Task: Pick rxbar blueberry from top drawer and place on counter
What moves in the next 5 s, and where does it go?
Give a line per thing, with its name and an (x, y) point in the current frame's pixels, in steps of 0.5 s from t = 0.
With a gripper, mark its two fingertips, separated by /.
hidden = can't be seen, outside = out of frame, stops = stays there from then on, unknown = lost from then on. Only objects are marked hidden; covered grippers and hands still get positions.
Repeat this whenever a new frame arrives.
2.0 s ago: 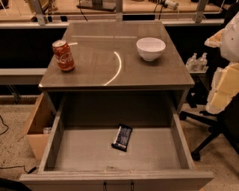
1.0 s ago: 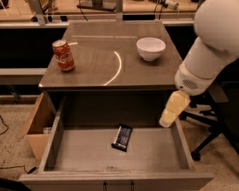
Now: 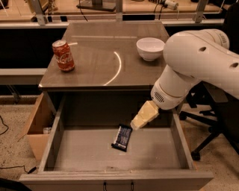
robot gripper with yellow fingers: (133, 127)/(171, 97) (126, 128)/(166, 105) (114, 134)/(160, 126) (110, 134)/(157, 131) (106, 134)/(153, 135) (103, 134)/(150, 140) (100, 132)/(145, 141) (100, 133)/(145, 140) (99, 133)/(143, 138) (102, 133)/(146, 135) (100, 134)/(143, 136)

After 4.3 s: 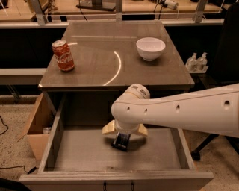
dark blue RXBAR snack bar: (122, 138) (122, 138) (122, 138) (122, 138) (121, 138) (118, 138) (116, 138) (115, 137) (125, 132) (138, 125) (152, 115)
robot gripper with yellow fingers: (103, 133)/(146, 135) (101, 134)/(144, 136) (97, 136)/(140, 137) (97, 141)/(135, 140) (100, 142)/(130, 141) (105, 141)/(126, 141) (106, 141)/(124, 141) (106, 140)/(124, 140) (117, 135)/(132, 134) (131, 127)/(144, 125) (145, 118)/(157, 113)

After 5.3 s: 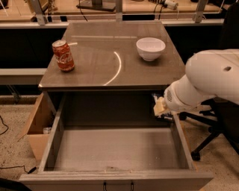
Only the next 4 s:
dark blue RXBAR snack bar: (163, 107) (162, 85) (144, 68) (121, 56) (97, 48) (92, 47) (94, 50) (92, 51) (90, 52)
robot gripper with yellow fingers: (156, 112)/(167, 104) (155, 91)/(165, 82) (137, 74)/(148, 65) (114, 63)/(126, 53) (91, 56)/(102, 46) (87, 54)/(98, 44) (89, 56)/(99, 47) (87, 57)/(97, 48) (85, 59)/(95, 49)

